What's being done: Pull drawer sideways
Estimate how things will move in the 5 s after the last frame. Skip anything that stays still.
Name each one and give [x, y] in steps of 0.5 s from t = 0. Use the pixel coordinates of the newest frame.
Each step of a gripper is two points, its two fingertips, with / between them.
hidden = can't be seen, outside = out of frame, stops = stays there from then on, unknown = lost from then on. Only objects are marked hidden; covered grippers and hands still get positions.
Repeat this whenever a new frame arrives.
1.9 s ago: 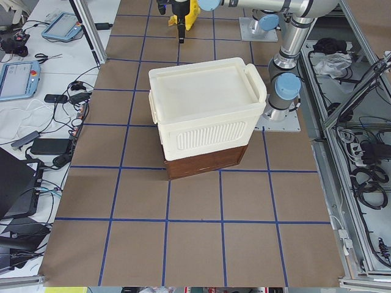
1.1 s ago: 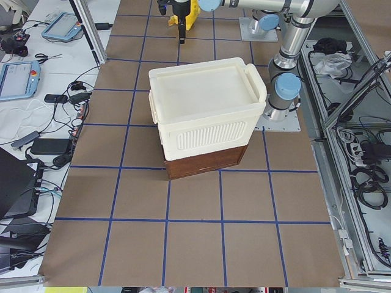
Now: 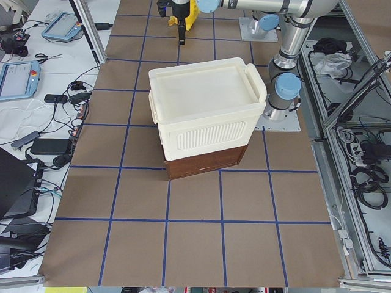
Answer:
black gripper: [182, 45]/[182, 43] [187, 56]/[187, 53] [193, 68]/[191, 64] [194, 80]/[193, 75] [193, 87]/[192, 83] [191, 91]/[190, 87] [190, 94]/[189, 90] stops

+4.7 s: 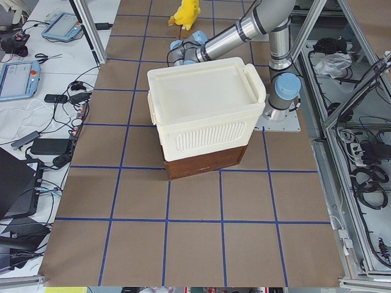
black gripper: [190, 93]/[189, 91] [190, 93]/[189, 91] [190, 93]/[189, 90] [190, 92]/[189, 89] [190, 90]/[189, 88] [190, 89]/[190, 87] [190, 88]/[190, 86] [191, 87]/[190, 84] [191, 85]/[190, 83] stops

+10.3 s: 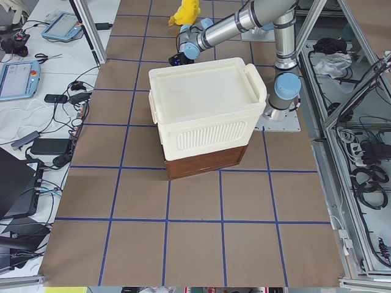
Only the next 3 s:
black gripper: [189, 78]/[188, 75] [189, 78]/[188, 74] [187, 77]/[186, 72] [184, 74]/[184, 69] [184, 67]/[183, 61] [183, 60]/[182, 54] [183, 56]/[182, 50]

